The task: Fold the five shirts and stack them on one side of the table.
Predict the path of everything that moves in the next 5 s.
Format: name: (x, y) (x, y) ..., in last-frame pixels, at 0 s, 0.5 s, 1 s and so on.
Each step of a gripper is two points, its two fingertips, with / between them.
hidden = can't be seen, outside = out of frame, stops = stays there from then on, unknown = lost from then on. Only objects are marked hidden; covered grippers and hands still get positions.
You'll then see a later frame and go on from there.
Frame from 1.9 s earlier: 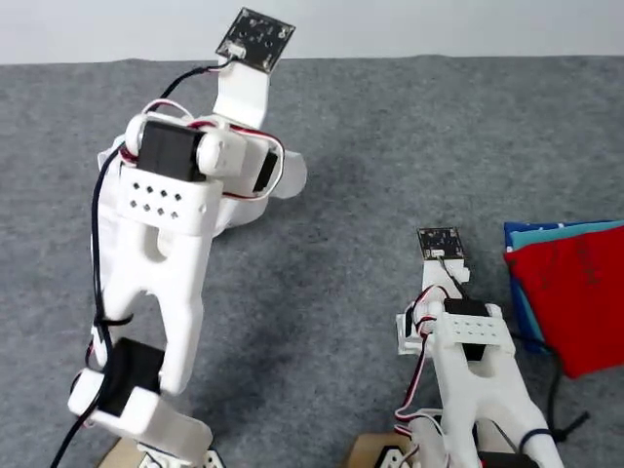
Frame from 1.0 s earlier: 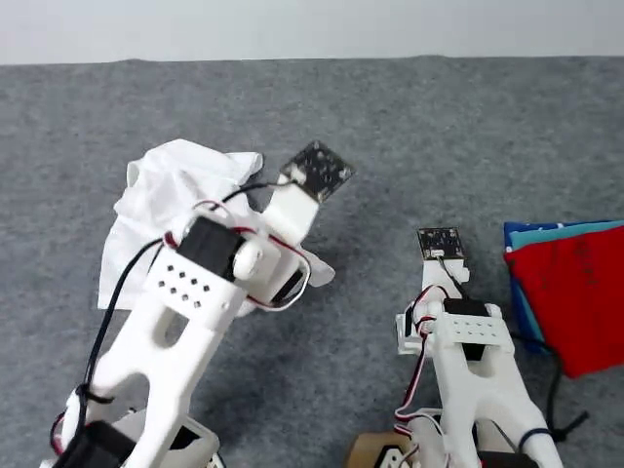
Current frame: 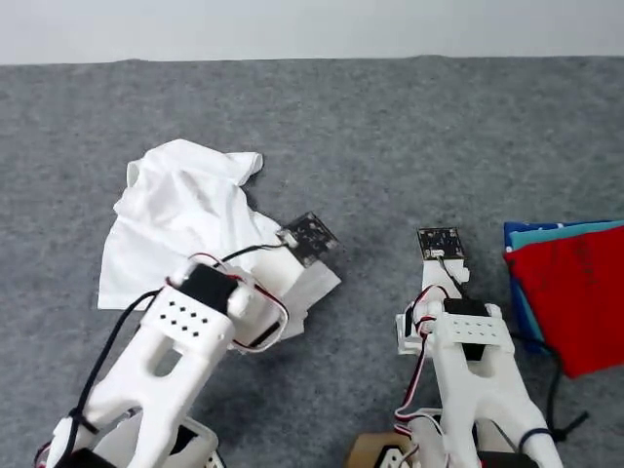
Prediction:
left gripper: (246, 294)/(270, 314) (212, 287)/(241, 307) (179, 285)/(212, 302) (147, 285)/(182, 299) (121, 285)/(157, 294) (103, 285)/(137, 287) (85, 285)/(118, 281) (91, 272)/(123, 274) (96, 271)/(128, 276) (99, 272)/(130, 280) (96, 272)/(124, 279)
right gripper: (429, 317)/(437, 317) (429, 317)/(437, 317) (432, 317)/(439, 317) (436, 318)/(444, 318) (442, 319)/(450, 319) (450, 322)/(458, 322) (459, 324)/(466, 325) stops

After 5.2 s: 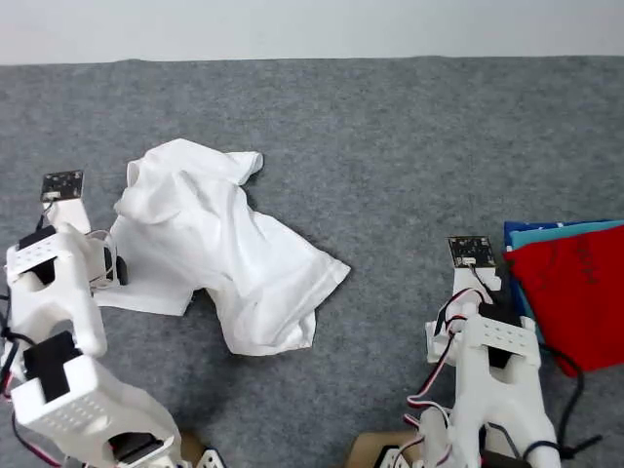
left gripper: (97, 273)/(125, 281) (100, 273)/(126, 281) (100, 273)/(126, 281) (93, 281)/(115, 287) (83, 282)/(103, 287) (83, 286)/(102, 291) (81, 295)/(100, 300) (79, 299)/(97, 304) (90, 297)/(99, 301) (99, 272)/(107, 274) (98, 249)/(105, 250)

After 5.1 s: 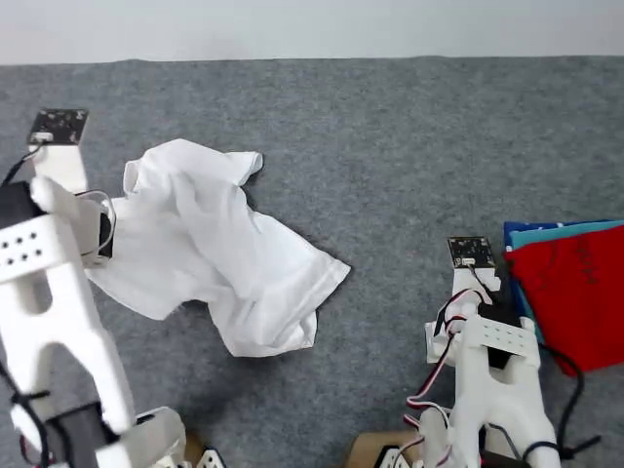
white printed T-shirt: (208, 248) (197, 254) (181, 263) (176, 266) (177, 269) (179, 269) (183, 246) (187, 243) (190, 245) stops
left gripper: (97, 245)/(104, 246) (63, 259)/(70, 259) (29, 274)/(35, 273) (22, 279)/(29, 278) (34, 289)/(41, 288) (45, 289)/(52, 288) (47, 289)/(54, 288) (47, 289)/(54, 288) (47, 289)/(54, 288) (57, 286)/(64, 286) (65, 283)/(72, 283)
right gripper: (454, 325)/(462, 326) (439, 299)/(447, 298) (376, 292)/(386, 286) (321, 267)/(343, 253) (302, 278)/(327, 260) (309, 288)/(320, 280) (321, 215)/(329, 210) (328, 206)/(343, 198) (301, 227)/(325, 212) (279, 274)/(303, 254) (274, 288)/(284, 279)

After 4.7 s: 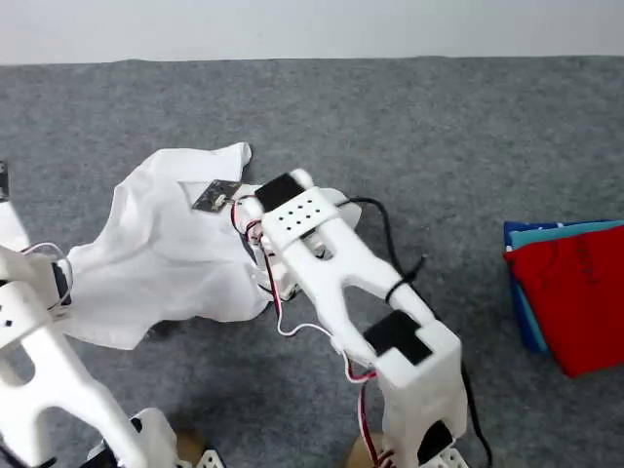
white printed T-shirt: (193, 247) (190, 239) (187, 225) (193, 226) (193, 227) (193, 228) (193, 228) (194, 232) (194, 234) (199, 205) (239, 172)
left gripper: (63, 285)/(70, 285) (65, 283)/(72, 283) (65, 283)/(72, 283) (65, 283)/(72, 283) (65, 283)/(72, 283) (65, 283)/(72, 283) (65, 283)/(72, 283) (71, 289)/(78, 289) (71, 289)/(78, 289) (65, 280)/(71, 280) (42, 226)/(51, 226)
right gripper: (273, 299)/(296, 278) (280, 260)/(288, 252) (298, 197)/(305, 191) (326, 172)/(337, 164) (306, 193)/(330, 177) (288, 219)/(311, 201) (275, 247)/(297, 230) (274, 257)/(295, 241) (279, 253)/(287, 247) (311, 174)/(319, 168) (346, 105)/(355, 99)

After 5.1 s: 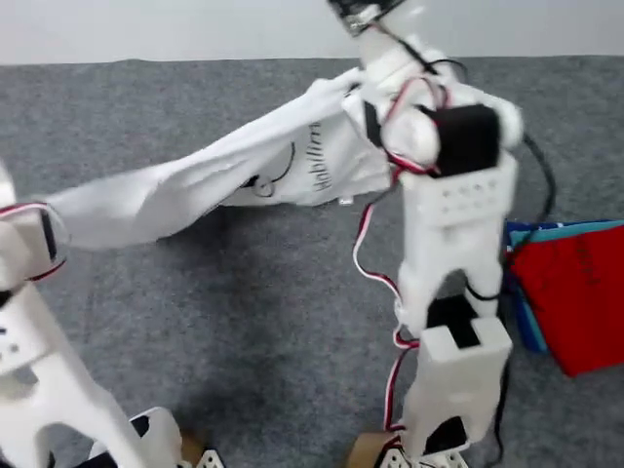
white printed T-shirt: (249, 165) (243, 175) (241, 200) (236, 221) (248, 228) (253, 229) (254, 230) (257, 232) (263, 242) (266, 253) (266, 262)
left gripper: (37, 213)/(46, 213) outside outside (18, 53)/(28, 54) (105, 85)/(114, 88) (138, 111)/(145, 114) (151, 133)/(158, 136) (164, 160)/(170, 164) (164, 212)/(170, 216) (146, 266)/(152, 270) (137, 313)/(143, 317)
right gripper: (353, 92)/(362, 86) (436, 70)/(453, 64) (520, 82)/(545, 75) (452, 138)/(467, 132) (413, 149)/(423, 144) (397, 152)/(406, 147) (384, 155)/(392, 150) (374, 165)/(381, 160) (384, 199)/(390, 193) (402, 227)/(408, 221) (407, 255)/(414, 249)

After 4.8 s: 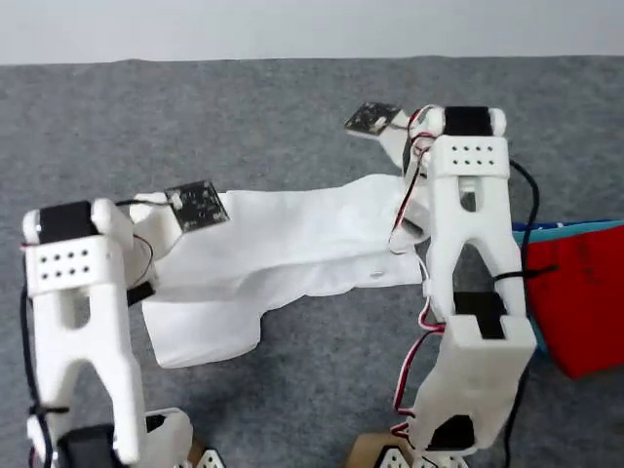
white printed T-shirt: (266, 259) (265, 265) (264, 272) (264, 273) (264, 273) (264, 273) (264, 273) (264, 273) (266, 266) stops
left gripper: (134, 297)/(139, 301) (142, 337)/(148, 341) (143, 350)/(156, 366) (126, 305)/(145, 327) (116, 251)/(141, 268) (125, 233)/(152, 242) (119, 217)/(144, 224) (143, 221)/(166, 230) (147, 222)/(159, 228) (117, 195)/(134, 200) (95, 184)/(114, 189)
right gripper: (409, 241)/(415, 235) (404, 275)/(411, 269) (401, 287)/(414, 276) (399, 246)/(420, 227) (380, 216)/(405, 198) (365, 220)/(390, 203) (380, 203)/(405, 189) (375, 207)/(390, 198) (383, 205)/(392, 199) (387, 189)/(406, 178) (362, 209)/(384, 195)

